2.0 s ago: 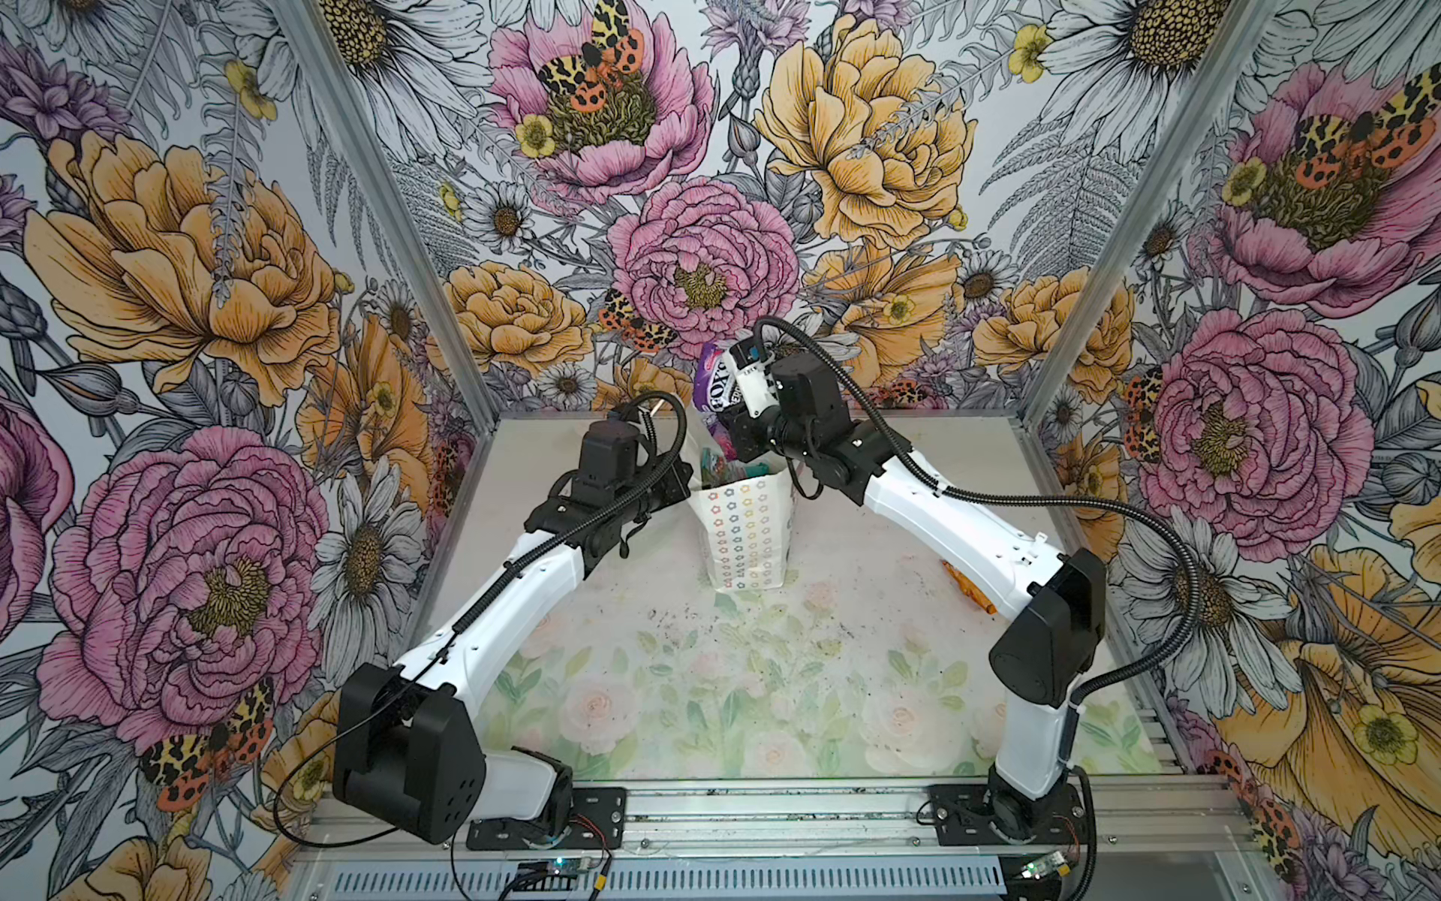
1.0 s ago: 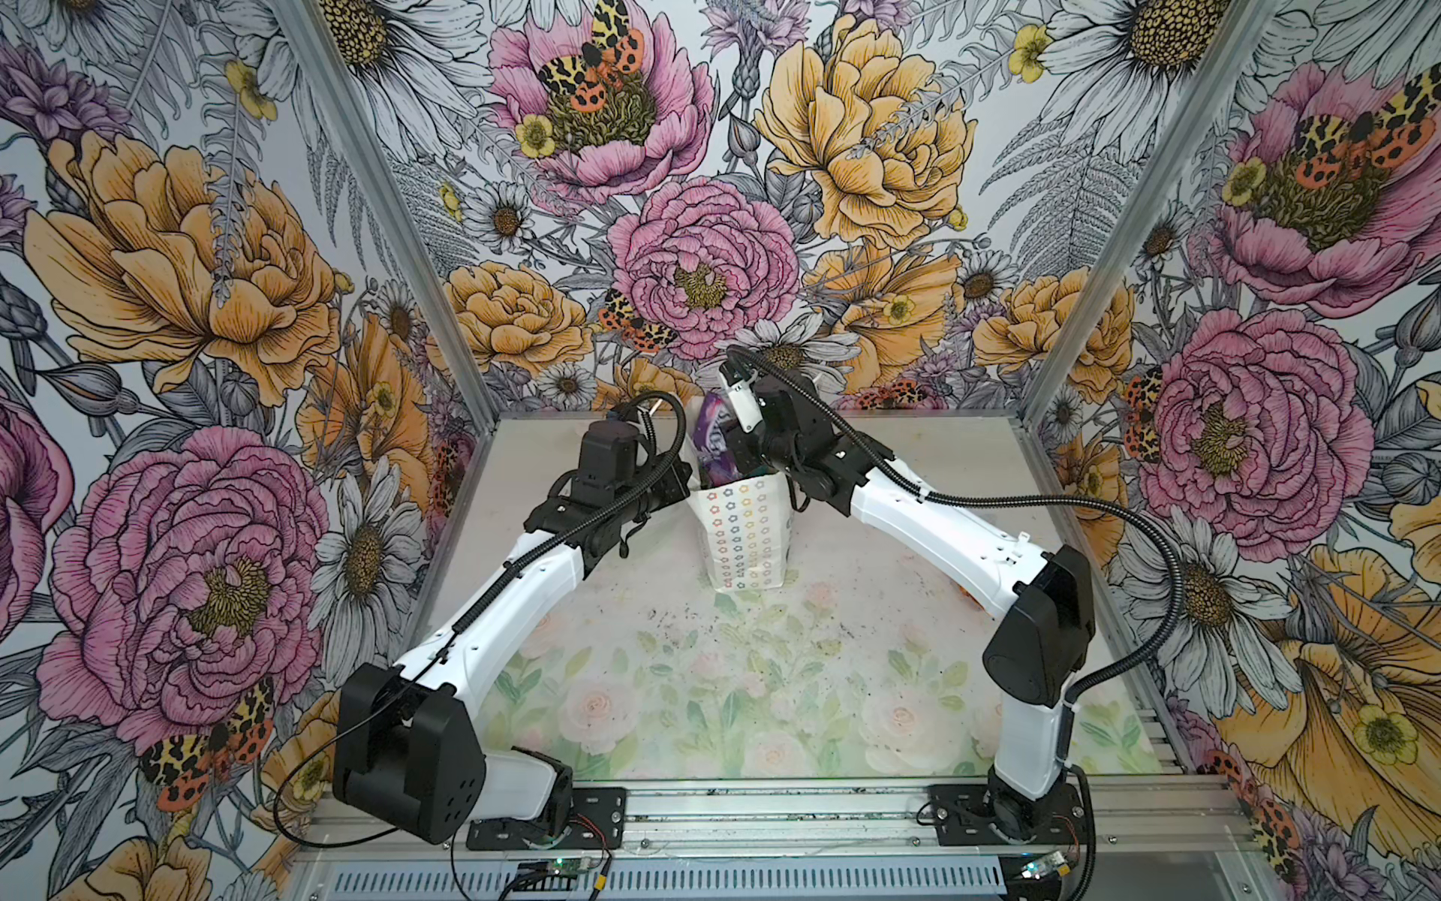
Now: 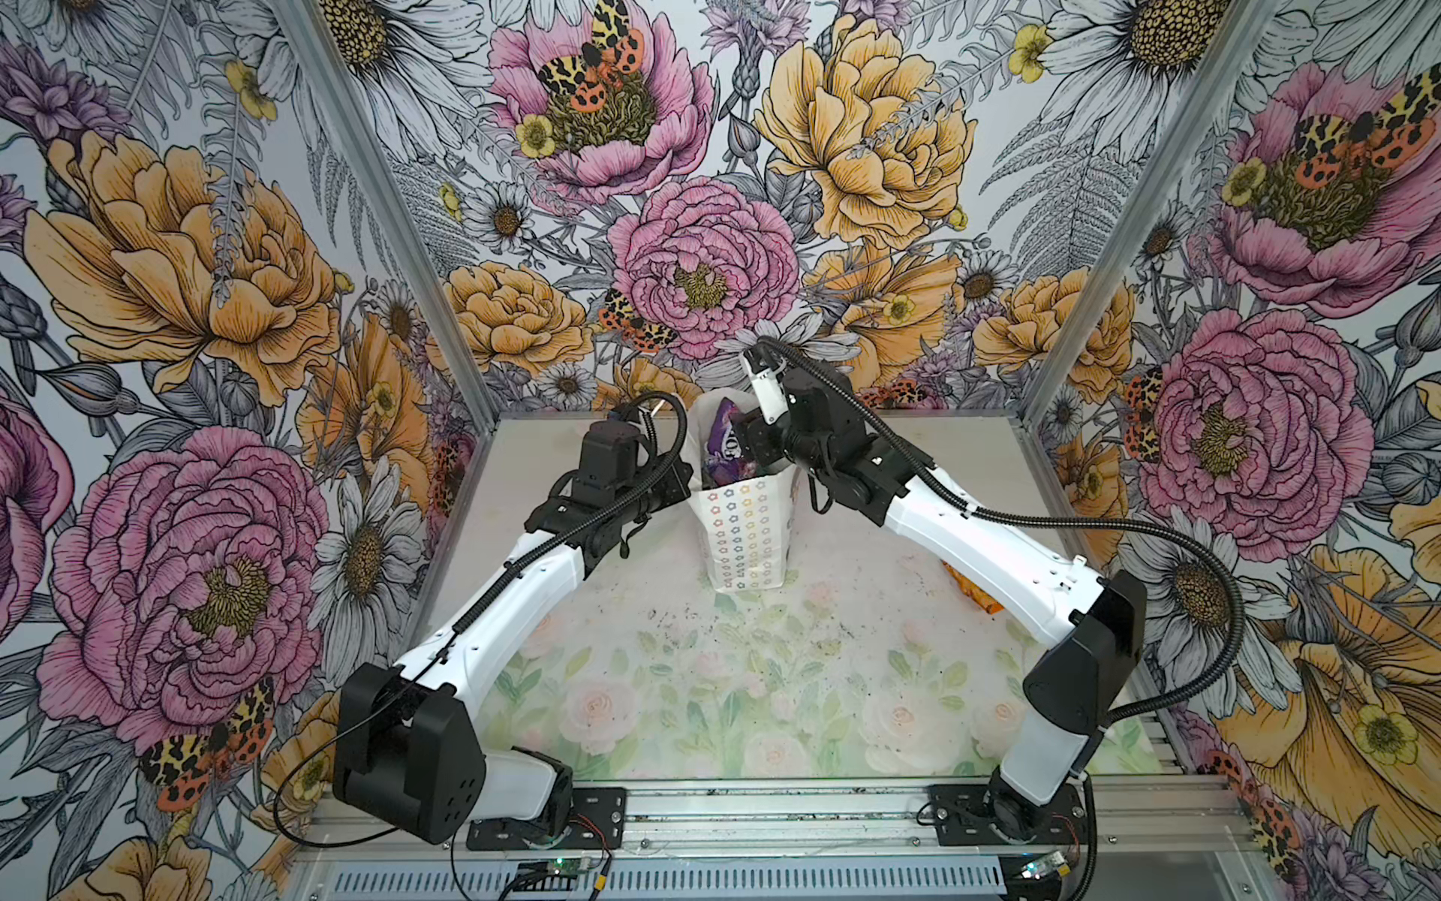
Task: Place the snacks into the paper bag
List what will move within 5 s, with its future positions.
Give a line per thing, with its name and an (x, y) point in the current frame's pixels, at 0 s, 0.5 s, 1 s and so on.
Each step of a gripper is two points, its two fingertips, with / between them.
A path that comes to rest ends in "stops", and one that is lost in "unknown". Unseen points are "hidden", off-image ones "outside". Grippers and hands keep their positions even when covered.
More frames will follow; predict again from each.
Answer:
orange snack packet: (993, 581) (993, 581) (993, 581) (993, 581) (993, 581) (993, 581) (993, 581) (990, 581) (989, 578) (994, 565) (1000, 512)
robot's right gripper: (731, 416)/(773, 394) (775, 415)/(827, 392) (855, 434)/(921, 419) (964, 471)/(1028, 493) (1011, 507)/(1059, 557) (1000, 541)/(1028, 597) (989, 551)/(1016, 605) (985, 558)/(1012, 608) (985, 565)/(1007, 602) (994, 564)/(1004, 581) (1005, 522)/(1014, 534)

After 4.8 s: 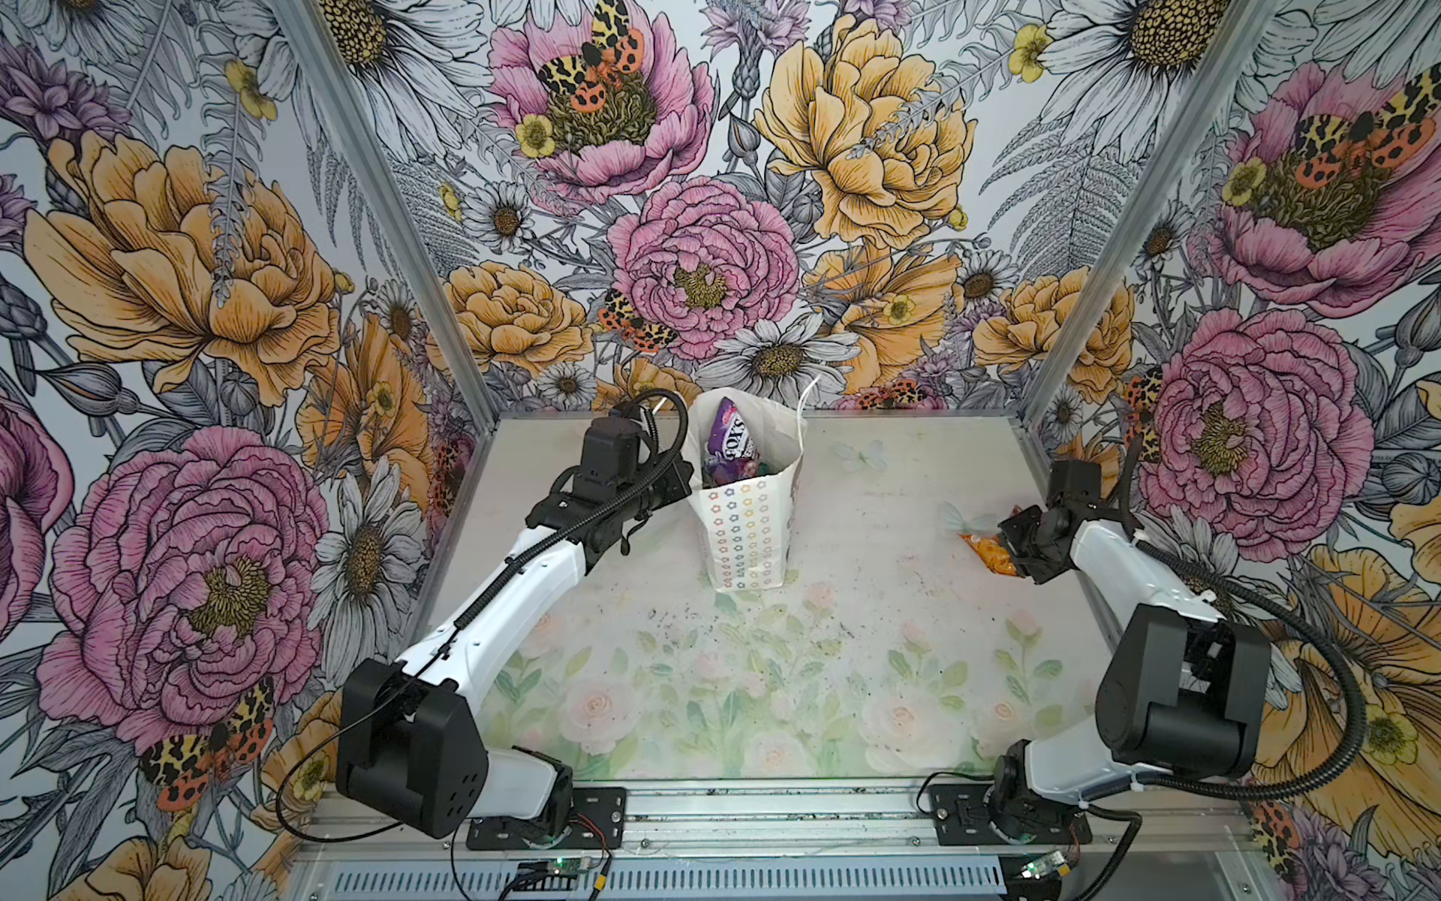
orange snack packet: (1000, 552) (1000, 453) (947, 377) (835, 342) (750, 367) (727, 392) (729, 404) (731, 426) (733, 451) stops
robot's right gripper: (1003, 544)/(1012, 558) (1001, 451)/(1010, 461) (962, 374)/(972, 379) (833, 341)/(843, 339) (748, 363)/(757, 359) (727, 387)/(736, 383) (730, 394)/(738, 391) (730, 415)/(738, 411) (736, 454)/(744, 451) (736, 460)/(744, 457) (726, 464)/(755, 454)

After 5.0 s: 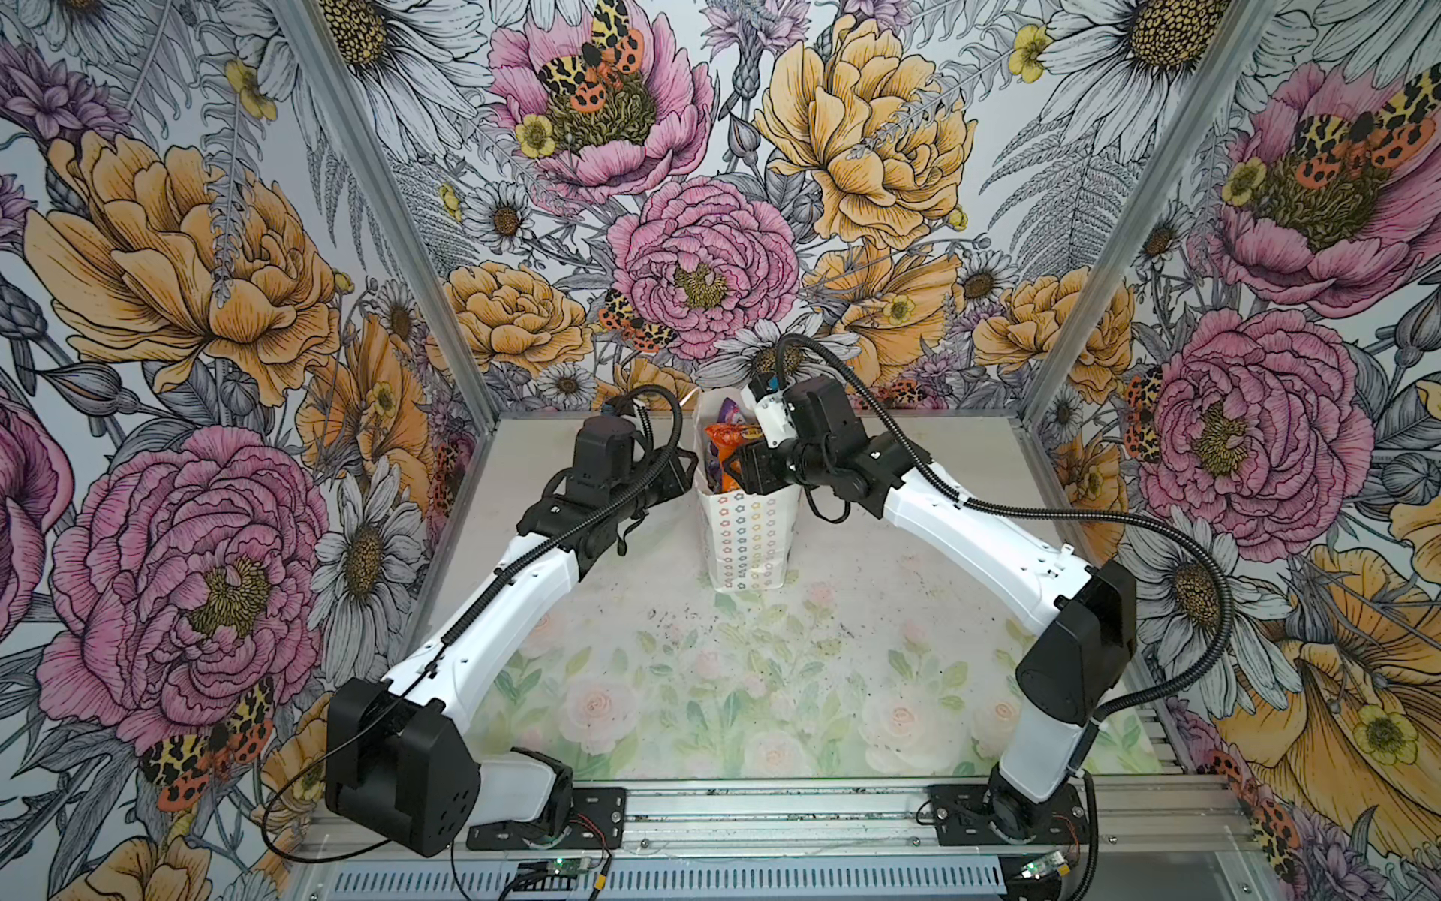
robot's left gripper: (680, 466)/(696, 459) (676, 464)/(693, 456) (678, 464)/(693, 457) (677, 464)/(693, 457) (599, 433)/(631, 420) (535, 463)/(593, 441) (516, 495)/(577, 479) (522, 537)/(578, 524) (531, 540)/(585, 528) (544, 519)/(599, 512) (542, 524)/(597, 515)
robot's right gripper: (726, 464)/(755, 454) (727, 442)/(759, 430) (717, 448)/(768, 429) (715, 450)/(766, 431) (789, 429)/(845, 400) (926, 480)/(989, 472) (922, 540)/(978, 538) (934, 526)/(991, 530) stops

